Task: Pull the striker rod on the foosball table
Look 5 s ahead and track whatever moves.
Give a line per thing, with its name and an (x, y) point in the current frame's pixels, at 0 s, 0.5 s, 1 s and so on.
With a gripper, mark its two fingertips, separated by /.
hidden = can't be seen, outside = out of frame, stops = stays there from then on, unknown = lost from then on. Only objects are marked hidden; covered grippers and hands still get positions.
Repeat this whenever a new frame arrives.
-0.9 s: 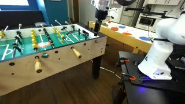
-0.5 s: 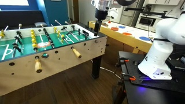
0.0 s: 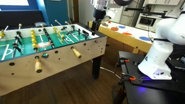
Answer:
gripper: (96, 30)/(93, 35) (89, 36)/(83, 39) (87, 38)/(81, 42) (85, 42)/(78, 45) (82, 46)/(74, 48) (80, 48)/(72, 51) (79, 49)/(72, 52) (77, 51)/(74, 52) (77, 51)/(74, 52) (78, 53)/(75, 54) (79, 55)/(77, 57)

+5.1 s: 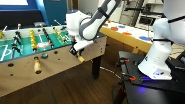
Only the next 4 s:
striker rod with wooden handle: (69, 44) (71, 47) (73, 49) (74, 51) (76, 52) stops
gripper: (80, 55)/(77, 57) (83, 59)/(80, 61) (86, 62)/(83, 64) (88, 65)/(85, 67) (93, 71)/(86, 77) (99, 73)/(90, 82) (102, 62)/(93, 69) (103, 45)/(96, 49) (103, 38)/(97, 41)

